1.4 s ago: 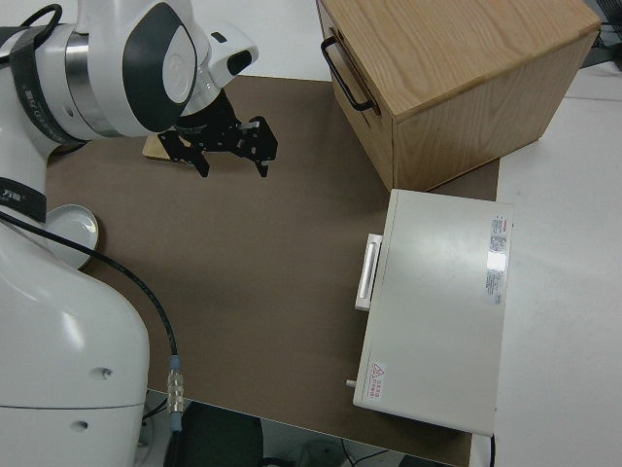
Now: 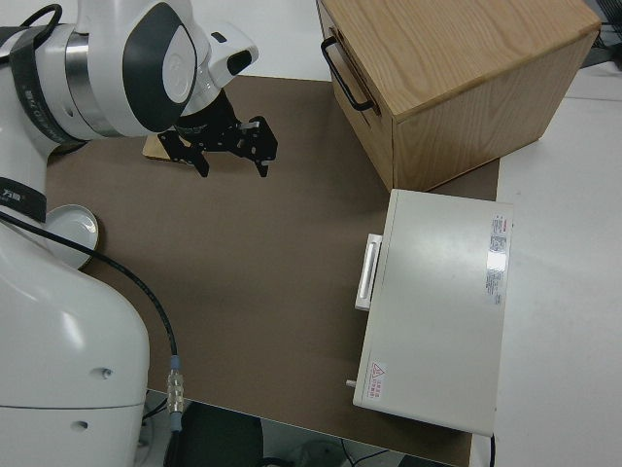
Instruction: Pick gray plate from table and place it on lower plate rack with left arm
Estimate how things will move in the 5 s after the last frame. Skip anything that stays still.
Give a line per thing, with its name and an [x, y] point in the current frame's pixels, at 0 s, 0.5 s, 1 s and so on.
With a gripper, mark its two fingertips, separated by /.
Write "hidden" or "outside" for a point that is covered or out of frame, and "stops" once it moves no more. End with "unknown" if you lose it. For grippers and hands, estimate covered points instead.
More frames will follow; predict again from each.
gray plate: [68, 238] [68, 238] [68, 238] [68, 238] [68, 238] [69, 238] [72, 237] [73, 234] [71, 229] [69, 225] hidden
left gripper: outside outside [21, 234]/[3, 256] [36, 238]/[13, 262] [50, 242]/[22, 269] [55, 244]/[30, 268] [51, 244]/[37, 258] [47, 243]/[40, 250] [42, 238]/[37, 246] [33, 230]/[29, 238] [16, 218]/[13, 225]

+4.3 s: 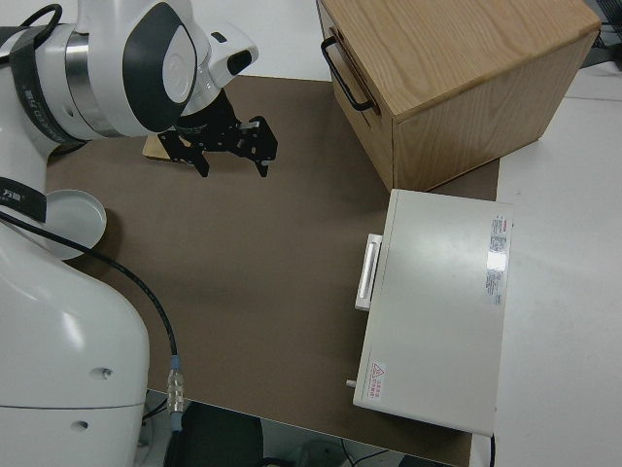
left gripper: [39, 234]/[34, 242] [22, 222]/[18, 229] [5, 209]/[2, 216] outside outside outside outside outside outside outside outside

